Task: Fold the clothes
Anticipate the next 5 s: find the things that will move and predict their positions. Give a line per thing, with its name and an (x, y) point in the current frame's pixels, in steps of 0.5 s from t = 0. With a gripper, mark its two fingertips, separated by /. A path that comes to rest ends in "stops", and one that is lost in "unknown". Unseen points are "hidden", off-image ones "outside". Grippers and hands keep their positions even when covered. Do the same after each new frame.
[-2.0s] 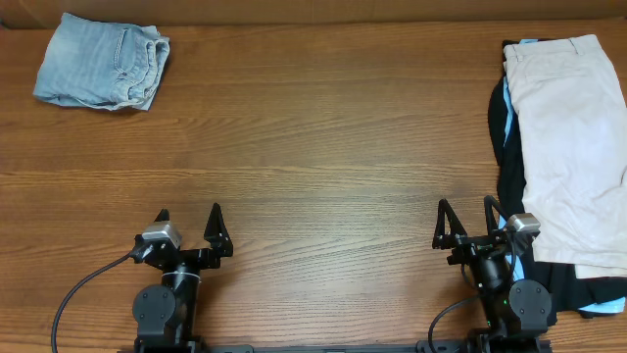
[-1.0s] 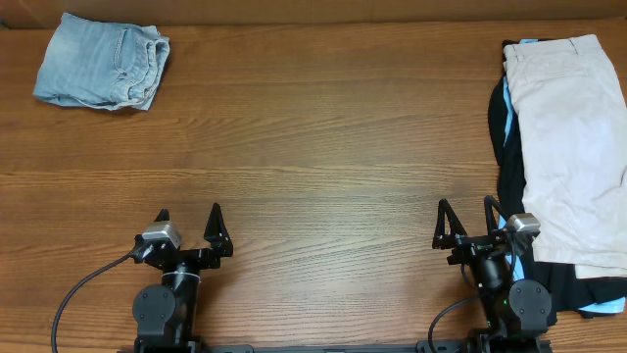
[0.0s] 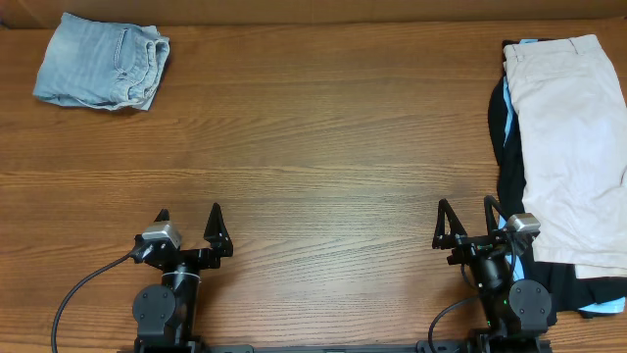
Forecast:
beige shorts: (573, 155) (573, 155) (573, 155) (573, 155) (573, 155) (573, 155) (573, 155) (573, 155) (574, 155) (565, 156) (519, 162)
robot's left gripper: (168, 211)/(216, 205) (168, 211)/(216, 205) (174, 207)/(222, 206) (169, 187)/(226, 196) (192, 123)/(243, 133) (218, 134)/(260, 141) (218, 133)/(261, 140) (218, 135)/(260, 142) (218, 135)/(261, 142) (215, 130)/(258, 137) (188, 120)/(235, 123)
robot's right gripper: (442, 201)/(486, 198) (442, 201)/(487, 198) (439, 201)/(484, 190) (449, 167)/(502, 152) (427, 109)/(473, 104) (465, 104)/(512, 121) (505, 127)/(551, 139) (517, 135)/(554, 143) (533, 144)/(548, 147) (545, 130)/(545, 130) (427, 129)/(427, 129)

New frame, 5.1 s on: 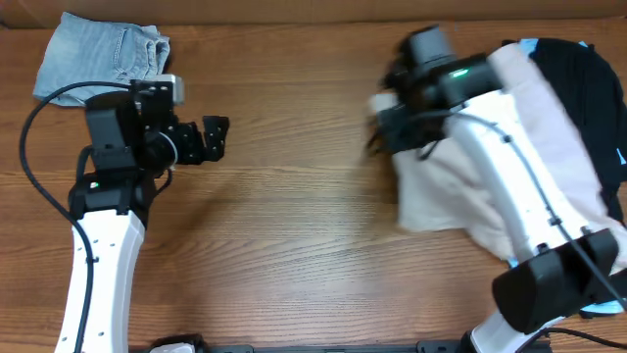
beige shorts: (509, 163) (419, 196) (408, 201) (398, 200) (329, 195) (312, 199) (312, 196) (313, 185) (313, 185) (281, 195) (267, 201)
robot's left gripper: (179, 120)/(225, 122) (164, 122)/(212, 121) (281, 148)/(317, 173) (271, 159)/(307, 181) (177, 182)/(220, 173) (173, 192)/(215, 180) (202, 122)/(247, 120) (263, 82)/(303, 98) (297, 113)/(329, 137) (241, 131)/(281, 134) (208, 149)/(249, 148)
robot's right gripper: (389, 144)/(389, 144) (312, 177)/(354, 167) (431, 108)/(478, 127) (430, 108)/(478, 127) (424, 114)/(469, 132) (380, 190)/(409, 197) (396, 174)/(402, 176) (377, 141)/(413, 153) (403, 87)/(448, 100) (405, 115)/(449, 131) (394, 139)/(419, 147)

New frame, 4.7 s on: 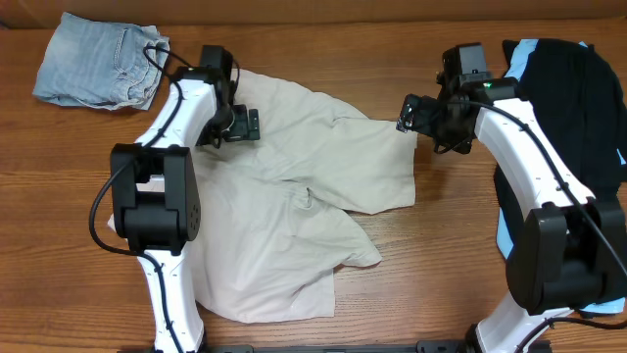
beige shorts: (268, 199) (266, 202) (267, 199) (295, 181) (313, 171) (311, 171) (311, 172) (311, 172) (315, 171) (319, 168) (321, 168)
robot's left gripper: (211, 144)/(252, 139) (209, 131)/(252, 129) (208, 105)/(251, 104) (209, 94)/(252, 93) (186, 96)/(235, 96) (191, 92)/(249, 92) (194, 141)/(249, 140) (208, 141)/(260, 139) stops
robot's right gripper: (401, 124)/(443, 139) (374, 158)/(397, 162) (369, 137)/(394, 139) (404, 89)/(432, 99) (423, 80)/(465, 98) (442, 143)/(496, 171) (412, 215)/(446, 244) (426, 220)/(439, 235) (430, 218)/(430, 218) (427, 162)/(474, 182) (408, 232)/(438, 249)

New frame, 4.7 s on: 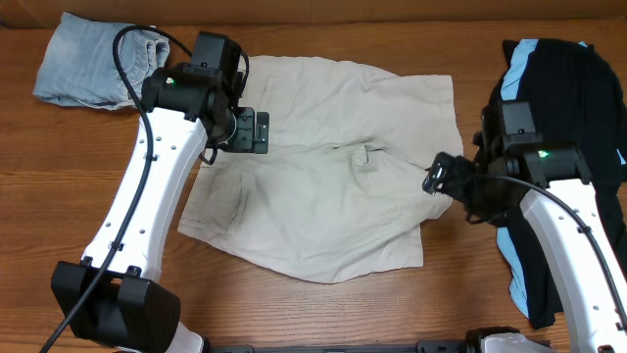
beige shorts: (319, 167) (321, 168) (323, 170) (326, 171) (331, 172) stops
robot's left gripper: (208, 140)/(260, 142) (208, 137)/(260, 139) (207, 134)/(259, 138) (179, 149)/(232, 149) (163, 214)/(214, 190) (190, 250)/(217, 215) (205, 247)/(223, 224) (216, 228)/(218, 225) (218, 223)/(218, 222) stops
robot's right gripper: (424, 187)/(470, 210) (409, 245)/(432, 262) (429, 280)/(430, 280) (437, 278)/(454, 296) (449, 239)/(484, 273) (429, 216)/(468, 252) (429, 220)/(468, 255) (424, 239)/(458, 272) (416, 287)/(450, 321) (400, 288)/(427, 313) (398, 288)/(425, 312)

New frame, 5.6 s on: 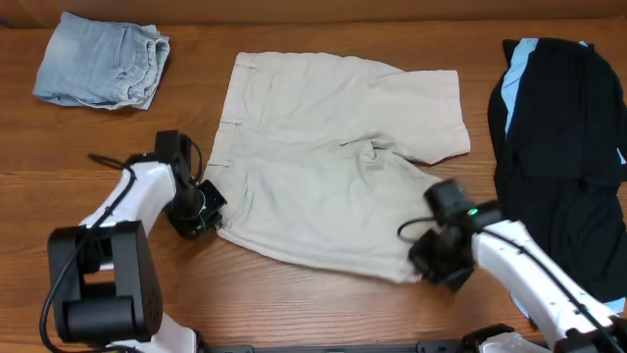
beige shorts: (335, 162) (331, 136) (316, 158) (313, 156) (305, 154) (302, 154) stops
robot's left gripper: (217, 225)/(218, 225) (204, 164)/(204, 164) (181, 187)/(181, 186) (188, 170)/(188, 170) (184, 143)/(194, 137) (151, 124)/(198, 103) (217, 166)/(217, 166) (223, 179)/(223, 179) (222, 176)/(226, 175) (222, 110)/(222, 110) (211, 135)/(237, 128)
robot's right gripper: (423, 270)/(424, 271) (451, 182)/(452, 182) (463, 212)/(463, 213) (443, 151)/(443, 151) (393, 99)/(414, 106) (395, 112)/(431, 123) (376, 145)/(378, 145) (367, 141)/(369, 141) (378, 90)/(380, 90) (377, 120)/(379, 121) (366, 124)/(386, 126)

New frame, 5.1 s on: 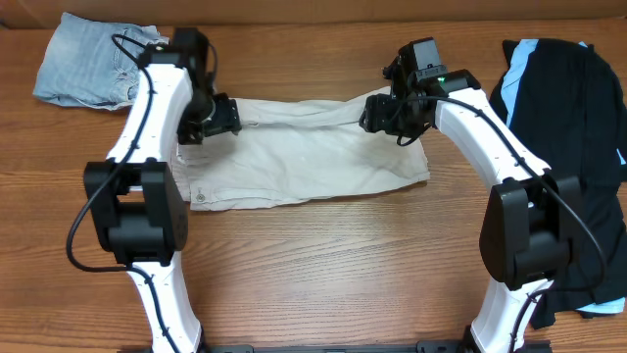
beige shorts: (298, 152) (297, 151) (297, 151) (302, 150) (330, 152) (297, 147) (271, 145) (293, 149) (318, 153) (322, 152) (324, 151)
robot's left gripper: (200, 142)/(234, 132) (152, 157)/(192, 142) (164, 167)/(198, 155) (193, 157)/(225, 150) (229, 160)/(230, 160) (198, 135)/(200, 135) (196, 113)/(197, 113) (264, 112)/(266, 112) (340, 116)/(342, 117) (352, 139)/(372, 140) (309, 100)/(353, 109)
robot's right gripper: (363, 123)/(389, 127) (362, 126)/(393, 130) (362, 130)/(395, 133) (362, 130)/(396, 134) (365, 131)/(393, 133) (374, 132)/(377, 132) (368, 141)/(368, 141) (373, 155)/(373, 155) (373, 155)/(373, 155) (418, 92)/(418, 92) (459, 83)/(460, 83)

